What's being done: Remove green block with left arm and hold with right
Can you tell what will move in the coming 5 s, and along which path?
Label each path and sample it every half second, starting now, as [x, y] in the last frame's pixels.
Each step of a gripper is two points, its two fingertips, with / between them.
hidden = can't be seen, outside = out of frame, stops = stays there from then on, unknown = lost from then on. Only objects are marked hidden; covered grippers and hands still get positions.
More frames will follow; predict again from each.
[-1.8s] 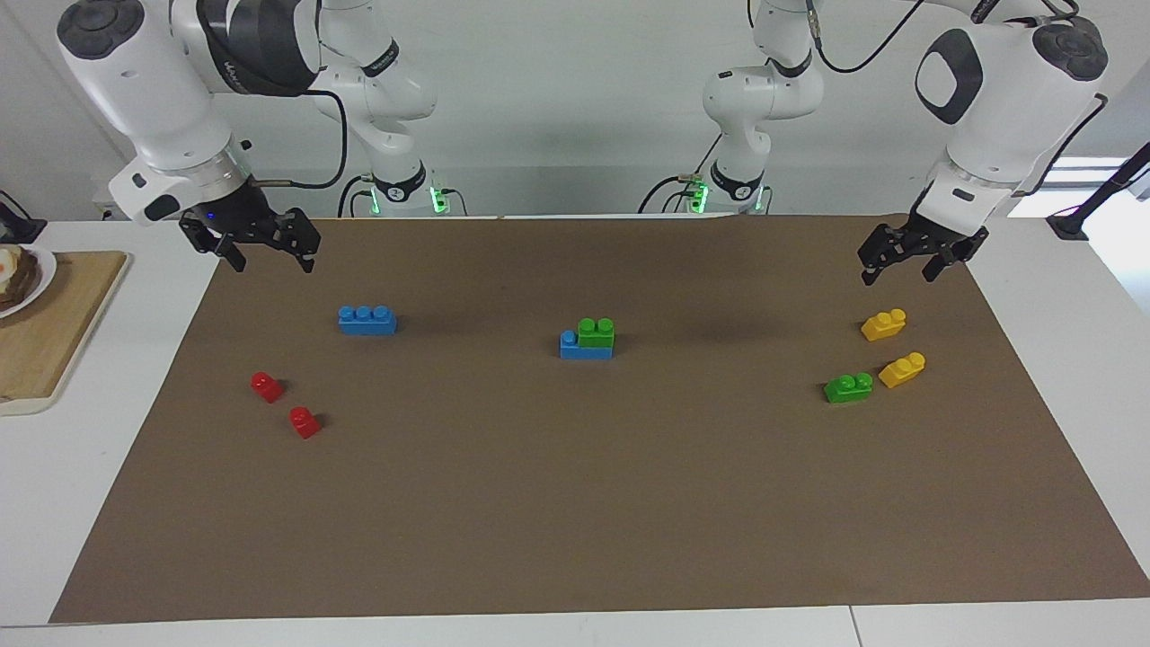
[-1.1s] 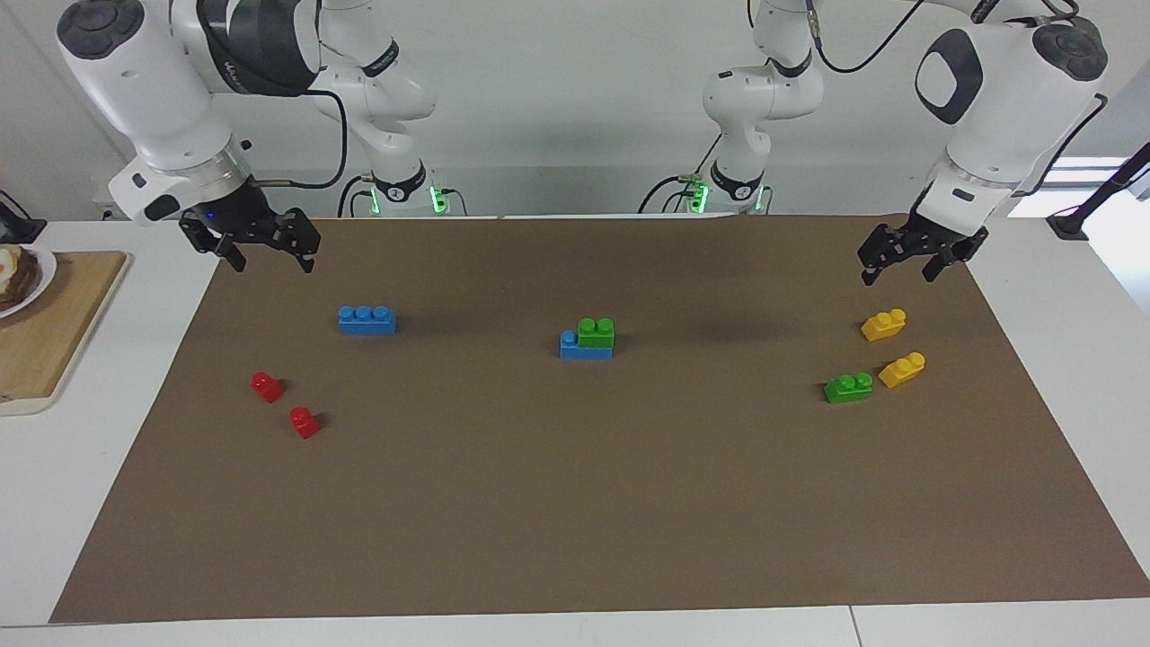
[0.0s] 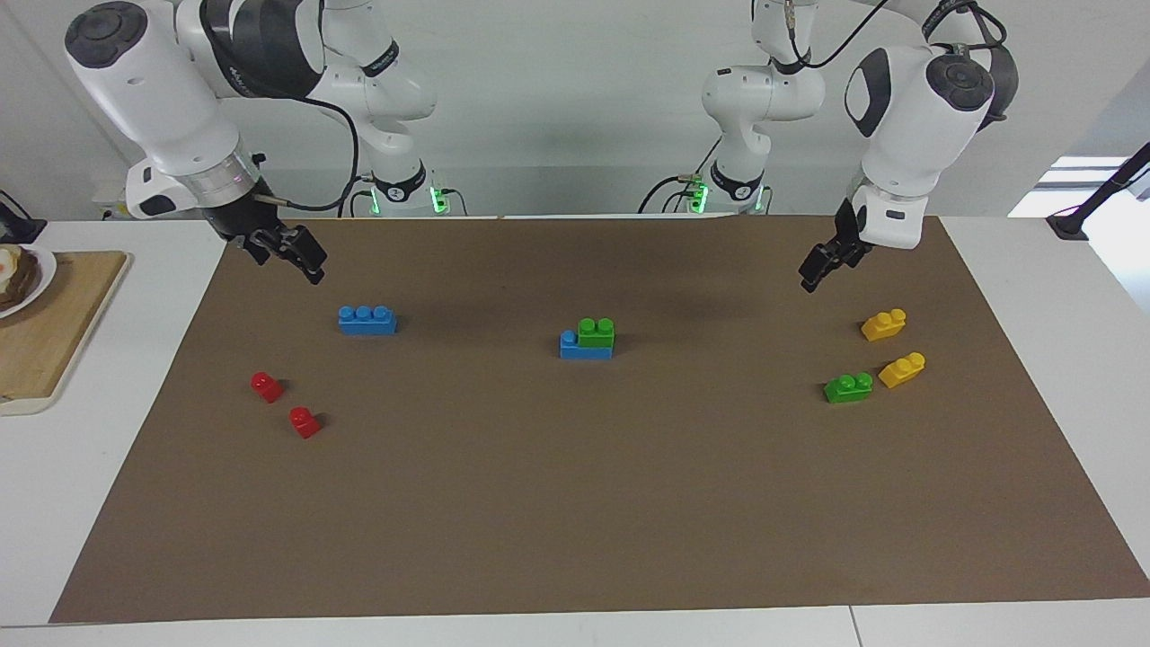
robot's left gripper: [812, 288]/[850, 264] [815, 303]/[834, 269] [746, 324]/[751, 283] [687, 349]/[683, 305] [650, 345]/[644, 302] [613, 330]/[609, 288] [611, 343]/[607, 301] [605, 346]/[600, 306] [607, 351]/[599, 311] stops
robot's right gripper: [268, 261]/[318, 279] [370, 246]/[388, 287] [429, 260]/[434, 307] [484, 281]/[483, 327] [512, 291]/[517, 334] [530, 301]/[534, 342] [541, 305]/[547, 345] [549, 305]/[554, 344] [549, 310]/[554, 349] [555, 316]/[560, 354] [563, 320]/[568, 358]

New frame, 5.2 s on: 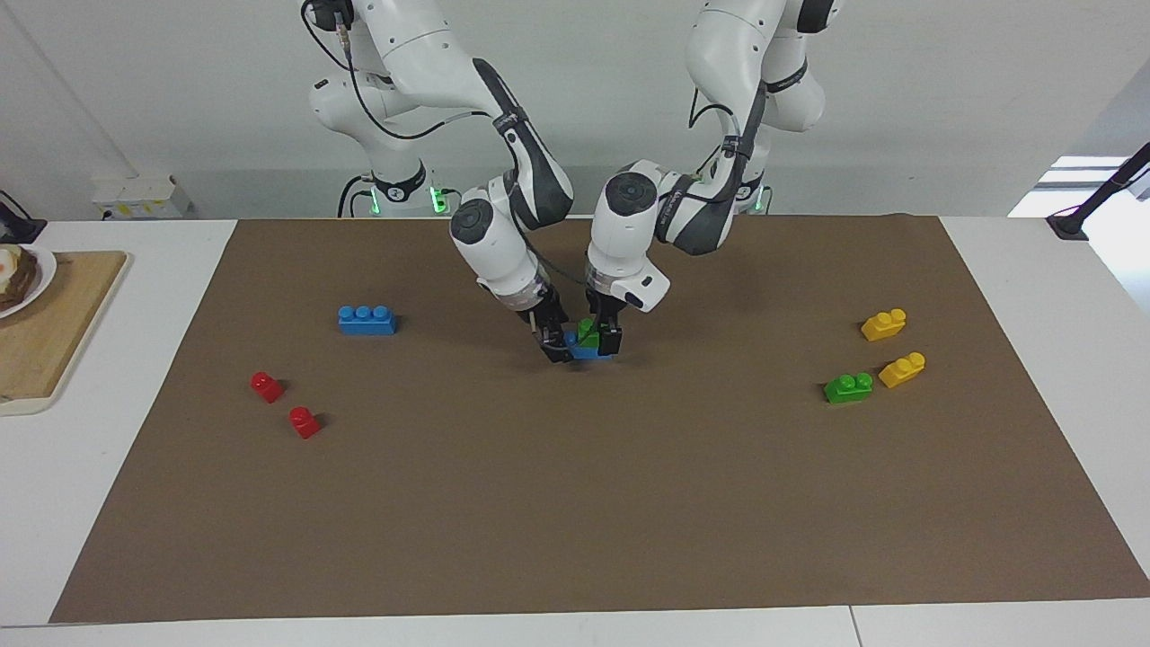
blue block: [588, 347] [589, 341] [589, 340] [590, 339] [591, 338] [591, 338] [579, 341] [537, 353] [460, 358] [399, 358] [377, 360]
green block: [597, 332] [598, 325] [598, 323] [598, 323] [599, 323] [604, 320] [636, 311] [711, 298] [796, 283] [839, 290] [841, 317]
robot's left gripper: [604, 353]/[595, 314] [602, 353]/[593, 314] [599, 351]/[592, 316] [595, 344]/[589, 312] [594, 340]/[590, 315] [595, 336]/[593, 322] [623, 328]/[621, 313] [702, 311]/[702, 295] [796, 294]/[803, 280] [824, 290]/[838, 284] [828, 319]/[844, 316]
robot's right gripper: [565, 324]/[570, 359] [572, 336]/[574, 350] [572, 336]/[574, 350] [571, 337]/[573, 351] [571, 337]/[573, 351] [571, 337]/[573, 351] [571, 338]/[573, 352] [528, 355]/[530, 370] [437, 362]/[438, 377] [379, 361]/[379, 376] [359, 360]/[359, 375]

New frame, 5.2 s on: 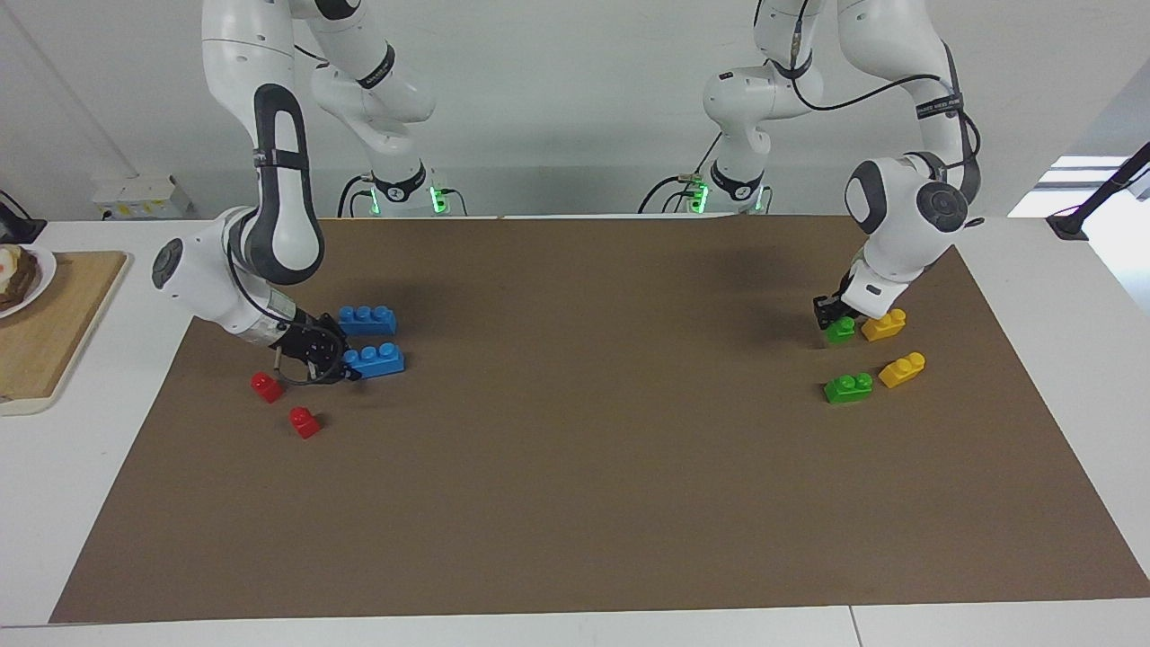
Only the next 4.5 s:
robot's left gripper: [826, 325]/[842, 322] [820, 329]/[835, 327] [819, 329]/[834, 327] [817, 329]/[834, 327] [809, 329]/[842, 325] [827, 315]/[874, 309] [857, 286]/[908, 279] [864, 268]/[919, 263] [864, 283]/[922, 279] [874, 278]/[932, 272]
robot's right gripper: [359, 362]/[359, 377] [359, 363]/[359, 378] [360, 349]/[358, 387] [347, 315]/[343, 358] [313, 287]/[327, 323] [274, 274]/[318, 294] [254, 274]/[312, 282] [250, 274]/[310, 278] stops

